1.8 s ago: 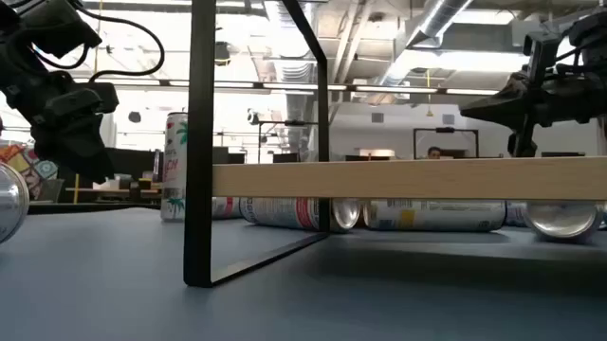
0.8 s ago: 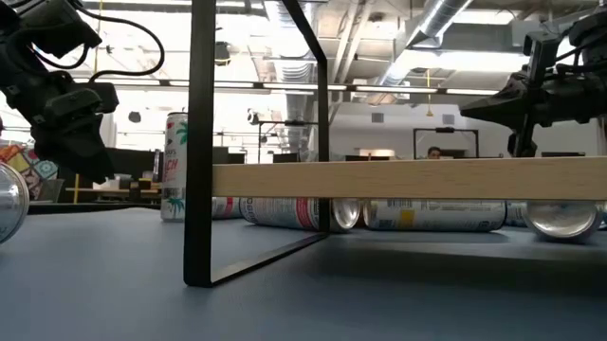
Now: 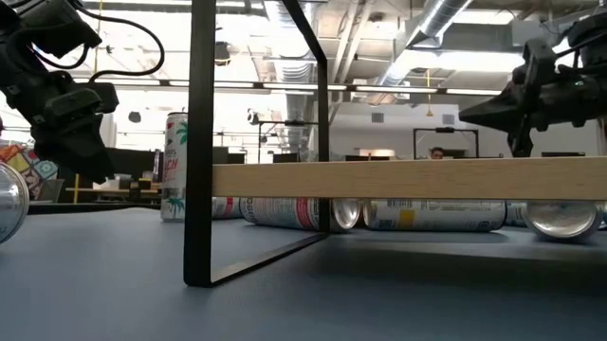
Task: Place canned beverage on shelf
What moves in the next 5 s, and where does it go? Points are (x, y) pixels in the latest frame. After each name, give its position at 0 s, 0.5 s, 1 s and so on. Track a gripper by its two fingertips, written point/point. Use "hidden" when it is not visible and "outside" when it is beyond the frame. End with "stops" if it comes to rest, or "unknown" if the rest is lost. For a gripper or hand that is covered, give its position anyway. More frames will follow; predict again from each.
robot's right gripper: (461, 127)/(461, 127) (461, 108)/(461, 108) (490, 21)/(490, 21) (481, 69)/(487, 73) (479, 140)/(494, 136) (465, 182)/(480, 178) (470, 187)/(483, 181) (457, 168)/(478, 162) (471, 187)/(494, 173) (490, 198)/(513, 184) (502, 223)/(525, 210)

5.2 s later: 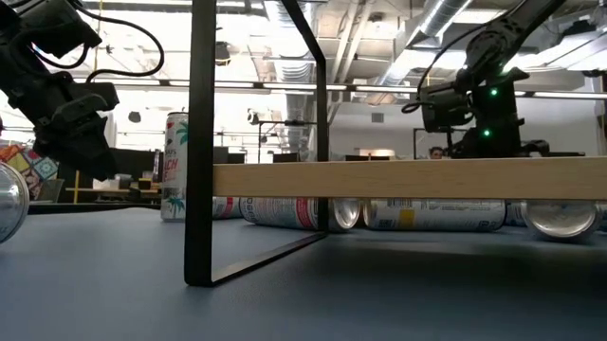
silver can with blue palm tree: (486, 209) (486, 209) (429, 120) (395, 17) (423, 12) (393, 40) (370, 62) (361, 75) (357, 84) (361, 86) (364, 89)
robot's right gripper: (499, 226)/(521, 214) (500, 229)/(515, 219) (415, 133)/(431, 137) (378, 7)/(381, 26) (427, 2)/(410, 37) (397, 48)/(382, 77) (338, 78)/(341, 97) (343, 109)/(346, 125) (339, 130)/(345, 145) (342, 125)/(349, 147) (346, 124)/(353, 144)

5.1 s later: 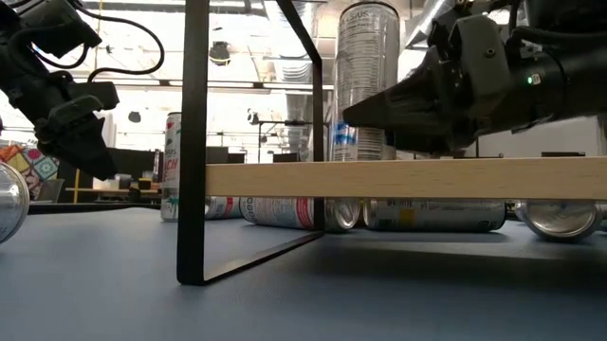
silver can with blue palm tree: (365, 89) (367, 89) (367, 90) (368, 90) (368, 90) (368, 90) (368, 90) (365, 90) (361, 88) (364, 83) (372, 74)
robot's right gripper: (349, 124)/(356, 143) (384, 62)/(381, 92) (404, 23)/(401, 56) outside (381, 9)/(368, 32) (373, 15)/(362, 44) (372, 13)/(362, 44) (362, 36)/(353, 63) (359, 37)/(354, 62) (376, 21)/(364, 45) outside

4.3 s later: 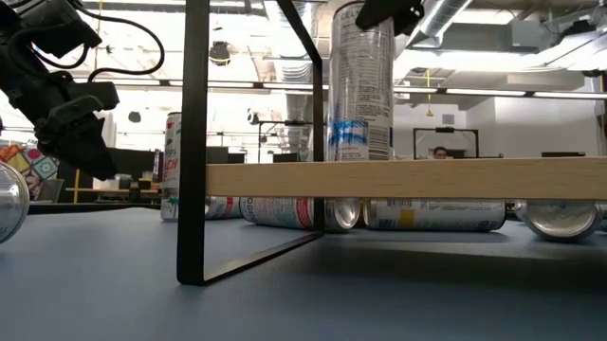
silver can with blue palm tree: (361, 86) (369, 77) (377, 69) (384, 62) (387, 63) (391, 63) (392, 63) (393, 63) (395, 62) (404, 55) (414, 49)
robot's right gripper: (363, 35)/(358, 56) outside/(376, 5) outside/(374, 5) outside/(364, 19) outside/(374, 32) outside/(371, 13) outside (406, 14)/(434, 57) (375, 43)/(414, 75) (361, 46)/(398, 71) (385, 29)/(401, 46)

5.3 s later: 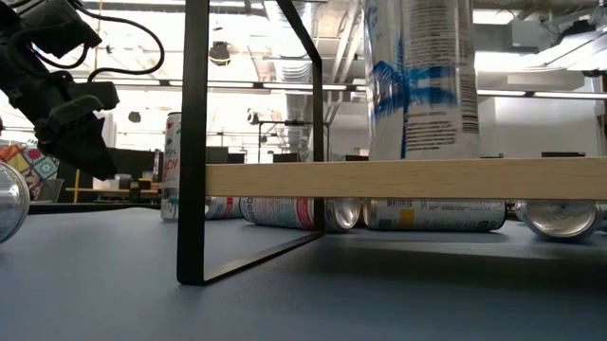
silver can with blue palm tree: (419, 45) (395, 21) (377, 11) (366, 22) (363, 35) (363, 47) (362, 58) stops
robot's right gripper: outside/(398, 19) outside outside outside outside/(344, 16) outside/(337, 24) (362, 17)/(337, 55) (363, 20)/(338, 61) outside/(344, 60) (390, 57)/(371, 105) (428, 52)/(426, 98)

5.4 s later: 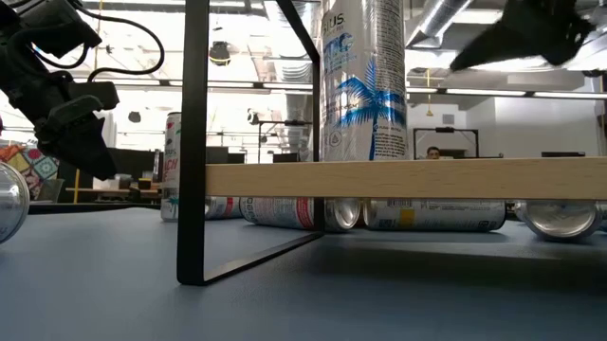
silver can with blue palm tree: (363, 63) (363, 63) (362, 63) (361, 63) (361, 63) (361, 63) (368, 57) (387, 42) (358, 27) (335, 15) (340, 15)
robot's right gripper: outside/(449, 66) outside/(410, 23) outside outside/(352, 8) outside/(356, 22) outside/(357, 23) outside/(356, 12) outside outside outside outside

